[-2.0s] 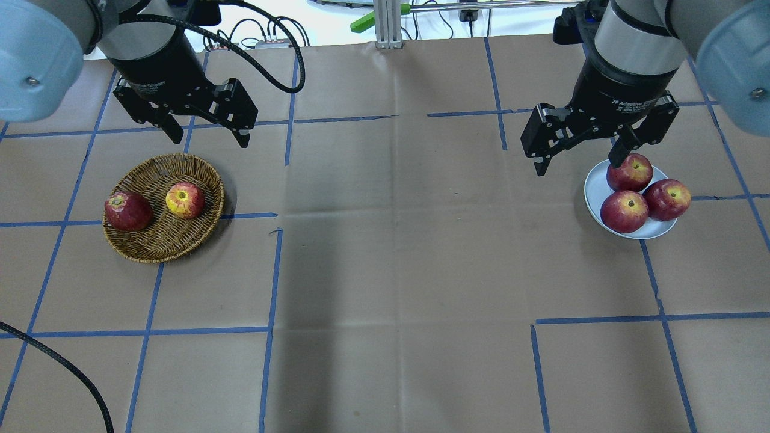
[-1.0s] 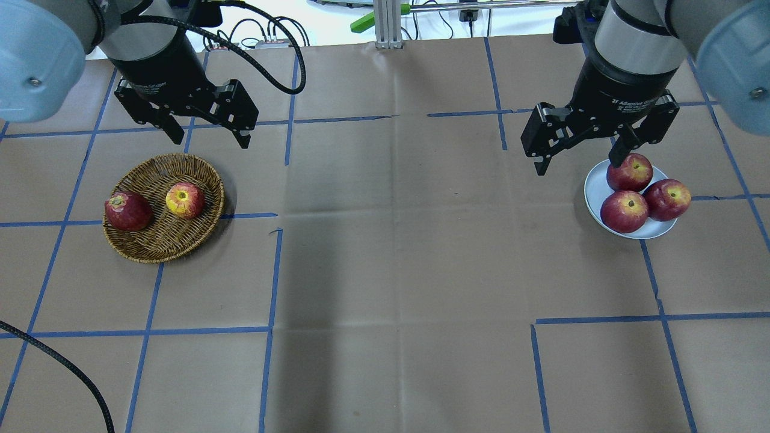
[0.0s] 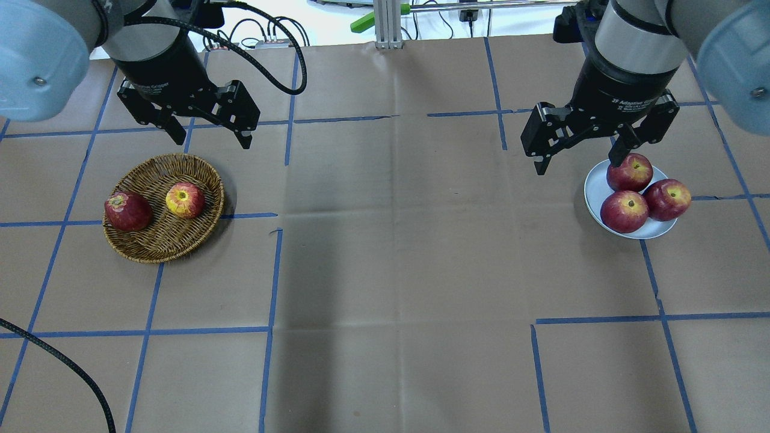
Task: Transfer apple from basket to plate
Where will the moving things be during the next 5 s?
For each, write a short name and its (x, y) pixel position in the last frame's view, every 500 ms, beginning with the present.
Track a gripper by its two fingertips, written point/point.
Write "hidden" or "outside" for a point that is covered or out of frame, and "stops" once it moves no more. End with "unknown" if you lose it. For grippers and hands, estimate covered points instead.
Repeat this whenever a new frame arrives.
yellow-red apple: (184, 200) (184, 200) (184, 200) (184, 200) (184, 200) (184, 200) (183, 201) (192, 200) (239, 193) (285, 186) (333, 180)
robot's left gripper: (186, 140)/(246, 144) (186, 144)/(245, 147) (143, 150)/(192, 151) (140, 164)/(182, 168) (148, 179)/(189, 184) (157, 193)/(196, 197) (164, 201)/(203, 204) (169, 205)/(205, 206) (172, 199)/(199, 199) (226, 175)/(255, 173) (322, 187)/(349, 181)

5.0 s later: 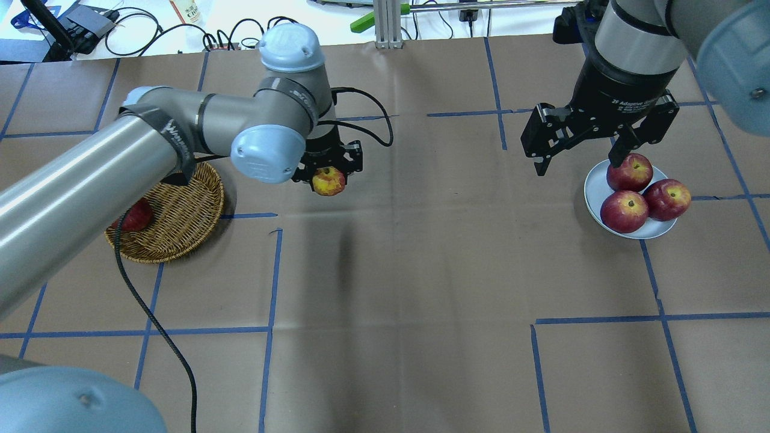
yellow-red apple: (328, 179) (382, 193) (389, 200) stops
robot's left gripper: (316, 186)/(344, 181) (370, 200)/(396, 193) (375, 211)/(403, 204) (370, 210)/(409, 199) (334, 170)/(379, 159) (226, 134)/(285, 131) (181, 128)/(240, 134) (160, 131)/(219, 135) (162, 138)/(220, 142) stops
robot's right gripper: (542, 169)/(610, 162) (542, 170)/(610, 163) (542, 170)/(610, 163) (541, 170)/(609, 163) (541, 170)/(609, 163) (533, 155)/(599, 148) (455, 153)/(512, 150) (397, 170)/(445, 170) (368, 189)/(411, 190) (367, 201)/(408, 202) (371, 205)/(411, 206)

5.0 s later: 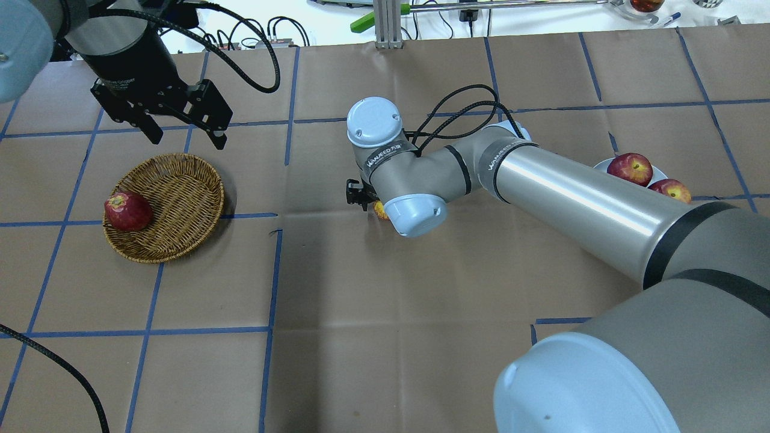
yellow-red apple: (389, 203) (388, 198) (394, 173) (505, 145) (647, 152) (679, 175) (670, 181) (661, 183) stops
robot's right gripper: (371, 205)/(411, 206) (378, 200)/(406, 201) (385, 173)/(412, 174) (480, 148)/(511, 145) (620, 160)/(653, 154) (660, 181)/(690, 176) (647, 184)/(675, 179) (640, 187)/(669, 183) (638, 176)/(683, 169) (640, 139)/(691, 128) (587, 130)/(649, 124)

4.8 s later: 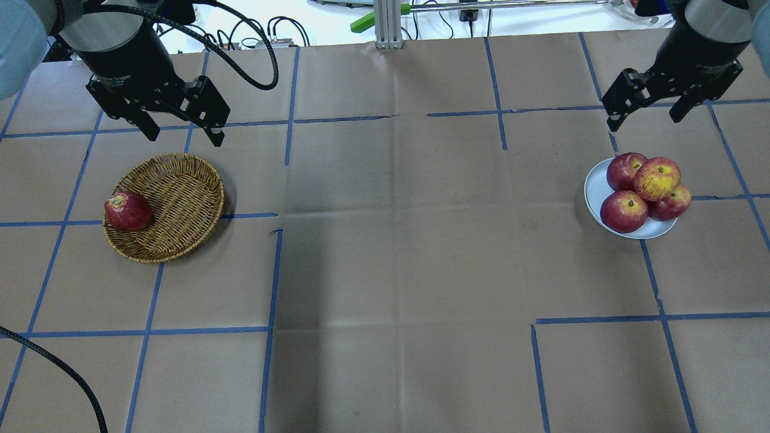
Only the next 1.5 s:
robot's right gripper: (613, 125)/(672, 117) (558, 152)/(625, 148) (552, 165)/(622, 161) (542, 171)/(611, 166)

